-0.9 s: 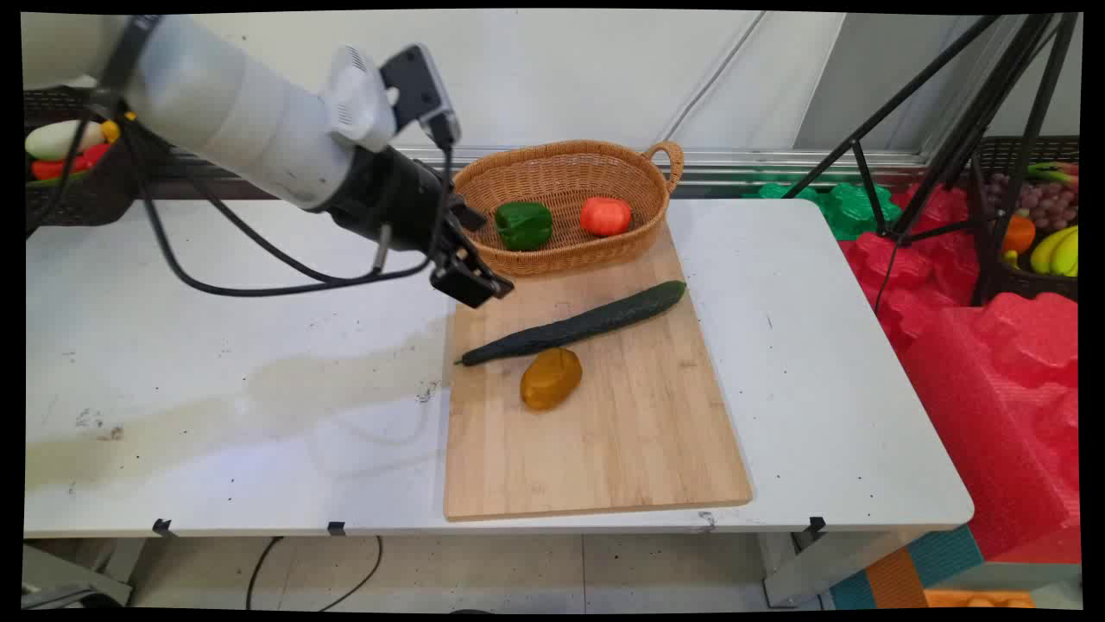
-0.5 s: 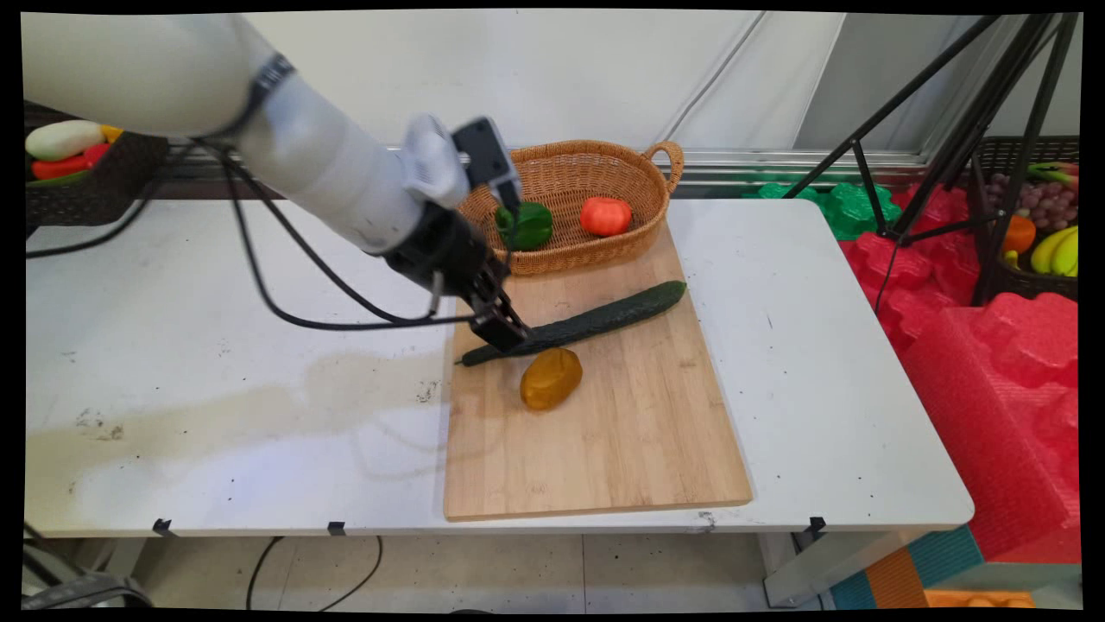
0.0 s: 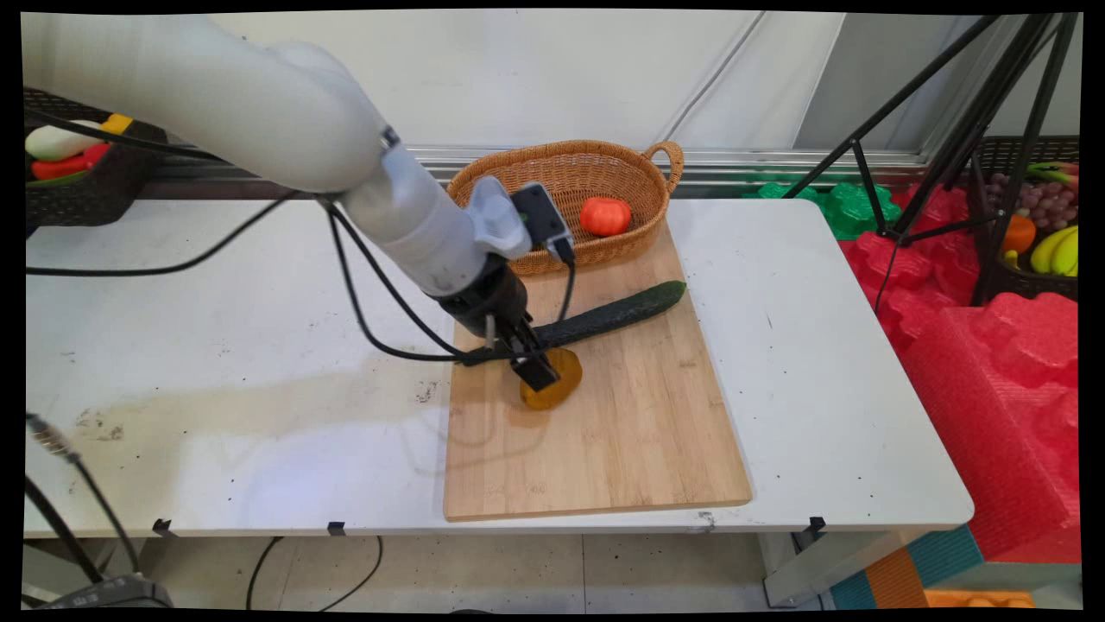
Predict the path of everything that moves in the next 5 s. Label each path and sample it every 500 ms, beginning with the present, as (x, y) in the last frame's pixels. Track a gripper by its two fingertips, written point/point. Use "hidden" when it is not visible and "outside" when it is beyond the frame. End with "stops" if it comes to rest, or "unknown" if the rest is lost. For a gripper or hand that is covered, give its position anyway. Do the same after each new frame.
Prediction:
yellow-brown potato: (551, 378) (554, 379) (558, 380) (583, 301) (605, 218) (613, 113) (600, 69) (585, 87) (570, 133) (566, 162) (563, 188)
black robot gripper: (549, 384)/(535, 340) (558, 393)/(543, 352) (566, 403)/(551, 365) (594, 320)/(576, 284) (620, 235)/(598, 201) (630, 128)/(606, 98) (617, 85)/(593, 59) (602, 99)/(578, 76) (586, 144)/(565, 123) (582, 171)/(560, 152) (580, 195)/(558, 178)

